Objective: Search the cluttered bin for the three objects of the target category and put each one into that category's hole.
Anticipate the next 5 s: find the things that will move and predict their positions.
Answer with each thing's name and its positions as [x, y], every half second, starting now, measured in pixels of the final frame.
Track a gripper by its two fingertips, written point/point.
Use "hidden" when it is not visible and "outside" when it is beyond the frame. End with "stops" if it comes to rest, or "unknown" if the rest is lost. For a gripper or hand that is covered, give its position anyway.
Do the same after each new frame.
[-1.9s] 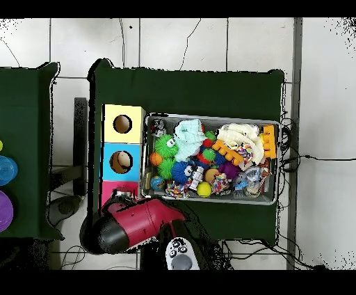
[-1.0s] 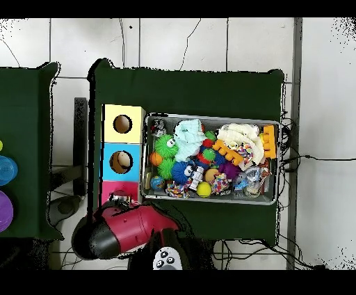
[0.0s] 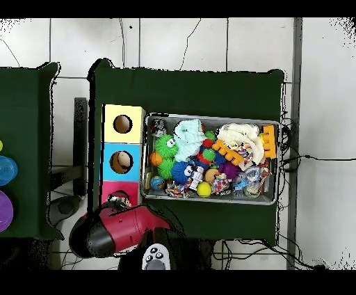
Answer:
gripper: [122, 199]/[122, 198] [122, 201]/[123, 196] [123, 202]/[125, 191] [124, 202]/[126, 191] [125, 197]/[125, 197] [122, 198]/[122, 198] [122, 201]/[122, 201] [126, 198]/[127, 195] [124, 200]/[126, 193] [125, 204]/[127, 195] [126, 205]/[129, 194]

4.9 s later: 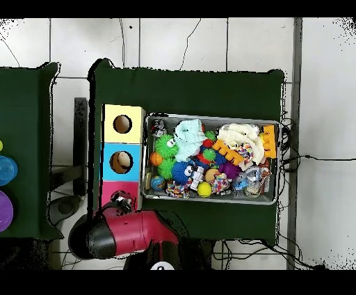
gripper: [126, 206]/[129, 195] [127, 204]/[131, 194] [147, 196]/[152, 185] [174, 185]/[181, 175] [197, 165]/[204, 155] [220, 145]/[224, 134] [241, 135]/[244, 123] [255, 139]/[257, 127] [257, 143]/[259, 131] [262, 136]/[264, 124] [267, 133]/[268, 121]

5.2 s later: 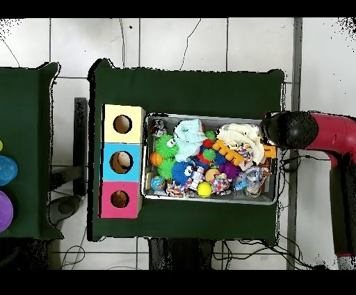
orange toy building block: [269, 142] [269, 142] [269, 142] [269, 142] [269, 142] [269, 142] [269, 142] [271, 146] [271, 149] stops
gripper: [266, 134]/[268, 122] [262, 142]/[263, 131] [265, 152]/[265, 141] [268, 159]/[268, 148] [266, 164]/[266, 154] [263, 163]/[263, 152] [264, 162]/[264, 152] [266, 167]/[266, 157] [265, 170]/[265, 159] [264, 173]/[264, 162] [263, 183]/[263, 172]

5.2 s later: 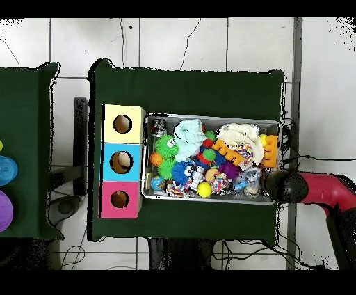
orange toy building block: [270, 151] [270, 151] [270, 151] [270, 149] [270, 144] [268, 142] stops
gripper: [263, 185]/[263, 175] [260, 183]/[260, 173] [260, 183]/[260, 173] [261, 179]/[261, 169] [263, 170]/[263, 160] stops

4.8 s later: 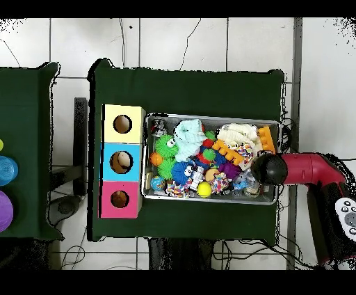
gripper: [264, 168]/[264, 158] [265, 168]/[264, 158] [265, 168]/[264, 158] [265, 168]/[264, 158] [274, 167]/[274, 167] stops

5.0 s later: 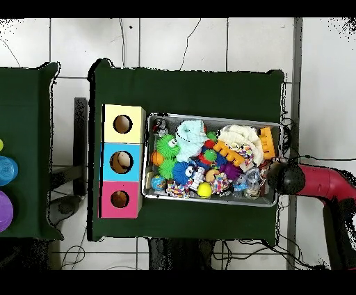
gripper: [273, 170]/[273, 168] [273, 170]/[273, 168] [273, 170]/[273, 168] [269, 179]/[270, 176] [260, 196]/[260, 188] [261, 197]/[262, 188] [261, 197]/[262, 187] [261, 197]/[262, 187] [261, 197]/[262, 187] [261, 195]/[262, 185] [265, 189]/[266, 179]

